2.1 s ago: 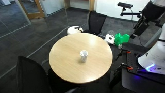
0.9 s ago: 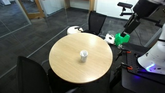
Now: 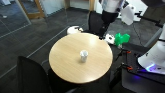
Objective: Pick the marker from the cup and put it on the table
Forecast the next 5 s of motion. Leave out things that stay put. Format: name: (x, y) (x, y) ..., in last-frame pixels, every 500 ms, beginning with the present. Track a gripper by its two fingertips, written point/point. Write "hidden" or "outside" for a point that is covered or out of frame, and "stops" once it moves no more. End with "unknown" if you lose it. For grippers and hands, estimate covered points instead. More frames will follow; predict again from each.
gripper: (104, 31)/(100, 39) (101, 36)/(97, 44) (101, 36)/(97, 44) (96, 36)/(92, 43) (94, 41)/(90, 48) (93, 45)/(89, 51) (91, 47)/(87, 53) (88, 48)/(83, 53) (88, 47)/(83, 52) (86, 47)/(82, 51) (84, 49)/(82, 52)

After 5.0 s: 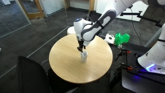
gripper: (84, 49)/(82, 52) (84, 49)/(81, 52) (83, 50)/(81, 53) (84, 51)/(82, 53) (85, 51)/(83, 53) (85, 52)/(83, 54) (86, 53)/(84, 55) (85, 53)/(83, 55) (84, 53)/(82, 55) stops

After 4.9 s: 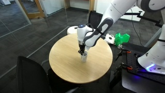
white marker with black cap: (83, 56) (83, 56) (83, 56) (82, 56) (82, 55) (82, 51) (81, 47) (83, 43) (86, 41) (89, 38) (91, 40)
gripper: (83, 53)/(82, 55) (83, 53)/(82, 54) (83, 53)/(82, 54) (81, 53)/(80, 54) (81, 51)/(81, 52) (82, 47)/(81, 48) (82, 42)/(81, 43) (84, 37)/(83, 37) (90, 32)/(88, 33) (90, 33)/(89, 33) (92, 36)/(90, 36)

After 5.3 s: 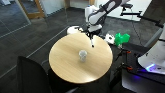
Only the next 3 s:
white marker with black cap: (92, 43) (91, 45) (93, 48) (92, 52) stops
gripper: (92, 39)/(90, 39) (91, 41)/(90, 42) (92, 44)/(91, 44) (92, 45)/(90, 46) (92, 41)/(87, 44) (89, 34)/(84, 36) (91, 31)/(85, 32)

